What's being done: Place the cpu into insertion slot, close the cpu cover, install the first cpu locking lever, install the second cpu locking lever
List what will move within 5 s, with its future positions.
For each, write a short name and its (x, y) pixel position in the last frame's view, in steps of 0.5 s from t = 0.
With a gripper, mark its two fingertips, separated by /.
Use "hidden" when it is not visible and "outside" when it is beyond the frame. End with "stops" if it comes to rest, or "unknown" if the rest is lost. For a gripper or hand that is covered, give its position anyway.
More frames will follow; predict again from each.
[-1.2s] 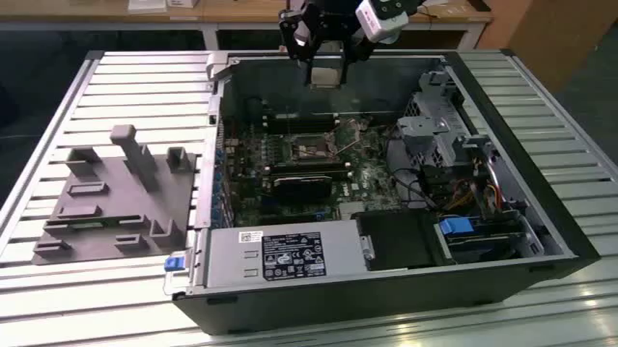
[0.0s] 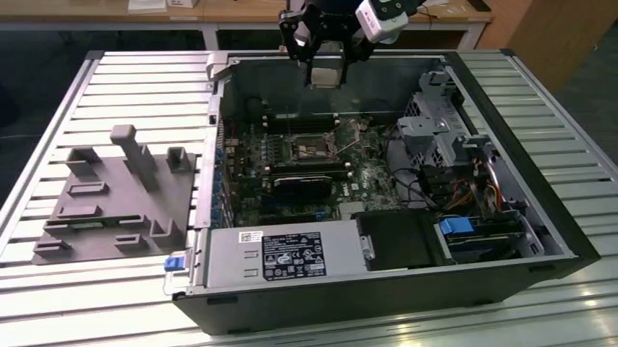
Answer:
square silver CPU: (324, 78) (324, 82) (324, 86) (323, 90) (323, 94) (323, 98) (323, 103) (322, 107) (321, 111) (321, 114) (320, 117)
gripper: (340, 80)/(311, 80) (340, 83)/(311, 82) (339, 87)/(311, 87) (338, 92)/(310, 91) (337, 96)/(310, 96) (337, 101)/(310, 101) (336, 105)/(310, 105) (336, 109)/(310, 109) (335, 113)/(309, 114) (334, 117)/(309, 118) (333, 121)/(307, 122)

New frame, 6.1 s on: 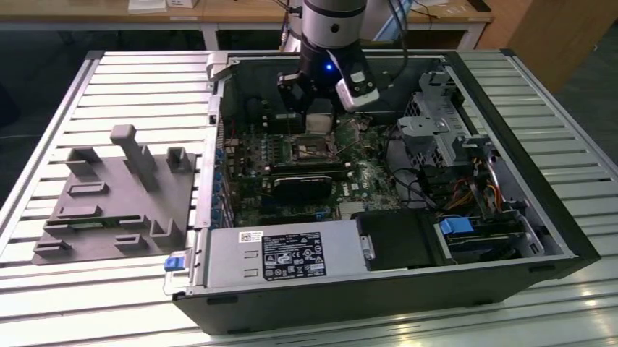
square silver CPU: (319, 123) (319, 125) (319, 126) (319, 128) (320, 129) (320, 130) (320, 131) (320, 133) stops
gripper: (332, 127)/(307, 125) (333, 129)/(308, 126) (333, 131)/(309, 126) (333, 133)/(309, 127) (334, 134)/(310, 127) (334, 136)/(312, 127) (334, 137)/(313, 127) (334, 140)/(314, 128) stops

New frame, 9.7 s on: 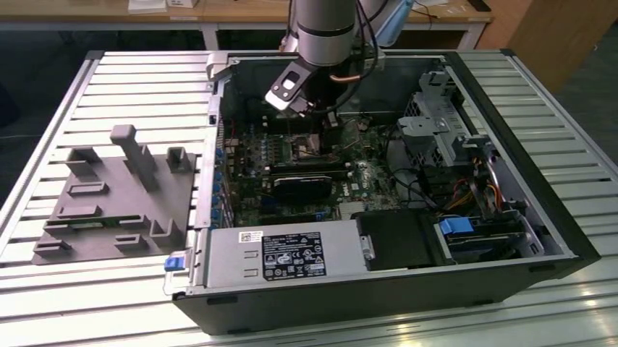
gripper: (326, 153)/(320, 136) (325, 152)/(319, 135) (323, 152)/(319, 135) (321, 152)/(317, 135) (319, 152)/(316, 136) (318, 153)/(315, 136) (317, 153)/(315, 137) stops

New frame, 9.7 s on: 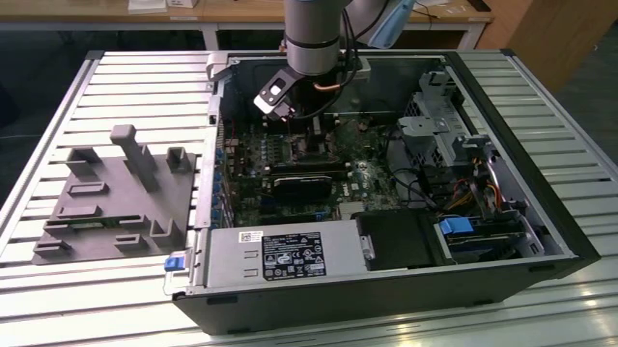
gripper: (314, 152)/(312, 145) (313, 148)/(313, 148) (313, 148)/(313, 148) (314, 144)/(314, 144) (315, 141)/(315, 141) (316, 138)/(316, 138) (317, 133)/(317, 133) stops

